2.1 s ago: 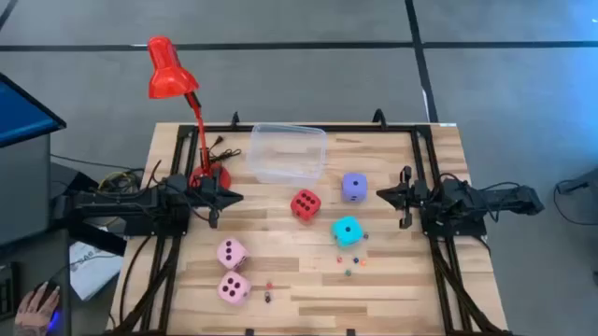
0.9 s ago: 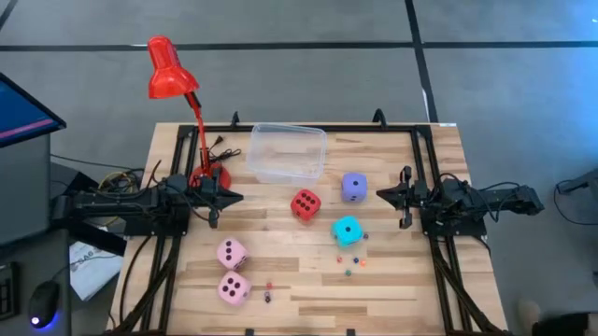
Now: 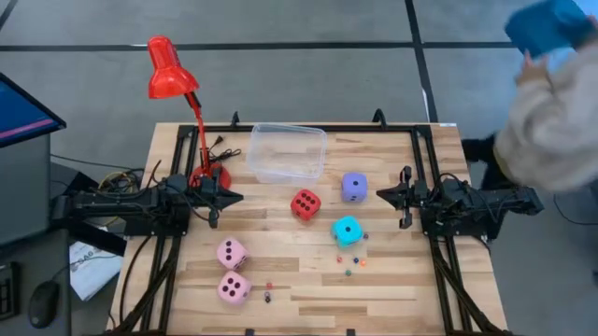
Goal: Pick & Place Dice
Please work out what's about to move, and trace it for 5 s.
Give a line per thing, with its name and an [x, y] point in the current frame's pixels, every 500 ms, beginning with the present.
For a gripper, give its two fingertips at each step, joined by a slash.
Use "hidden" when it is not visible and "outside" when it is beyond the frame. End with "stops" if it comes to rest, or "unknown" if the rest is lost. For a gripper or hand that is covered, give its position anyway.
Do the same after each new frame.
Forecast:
robot's right gripper: [377, 193]/[377, 192] [377, 193]/[377, 192] [377, 193]/[377, 192] [377, 193]/[377, 192] [377, 193]/[377, 192] [377, 193]/[377, 192] [377, 192]/[377, 192] [376, 193]/[376, 192] [376, 191]/[376, 191] [377, 189]/[377, 188] [382, 180]/[382, 179]

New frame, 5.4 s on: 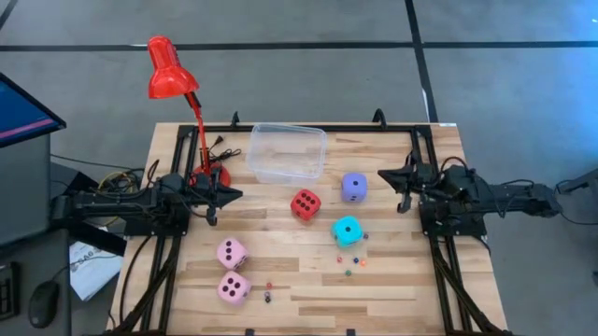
robot's right gripper: [377, 172]/[377, 172] [373, 153]/[373, 153] [367, 152]/[367, 152] [361, 163]/[361, 163] [360, 169]/[360, 169] [354, 174]/[354, 173] [354, 180]/[354, 170] [354, 183]/[354, 168] stops

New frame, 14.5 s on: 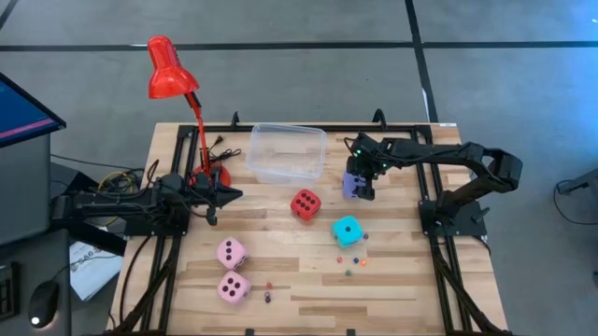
large purple die: [354, 184] [354, 184] [354, 184] [352, 183] [348, 179] [343, 173] [338, 168] [324, 148] [301, 131] [283, 132] [277, 130]
clear plastic container: [287, 154] [287, 154] [287, 154] [287, 154] [287, 154] [286, 154] [286, 154] [279, 152] [272, 149] stops
robot's right gripper: [353, 194]/[354, 174] [352, 194]/[354, 174] [353, 194]/[354, 174] [350, 193]/[353, 174] [341, 186]/[344, 167] [339, 185]/[342, 166] [338, 179]/[342, 160] [318, 151]/[324, 130] [295, 139]/[301, 117] [279, 140]/[286, 120] [276, 139]/[282, 117]

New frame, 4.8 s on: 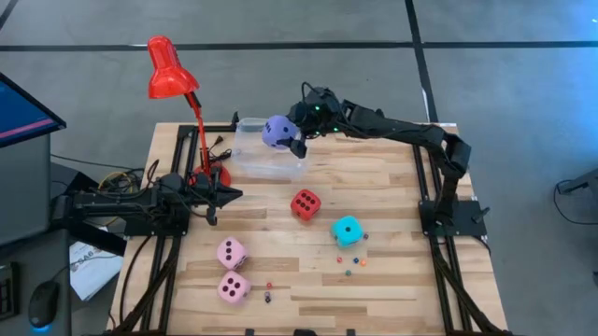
robot's right gripper: [278, 142]/[284, 120] [274, 138]/[280, 116] [269, 137]/[275, 114] [271, 143]/[277, 120] [270, 141]/[276, 118] [270, 142]/[276, 119] [276, 133]/[284, 111] [280, 129]/[288, 111] [282, 135]/[290, 116] [280, 142]/[287, 121] [280, 143]/[287, 122]

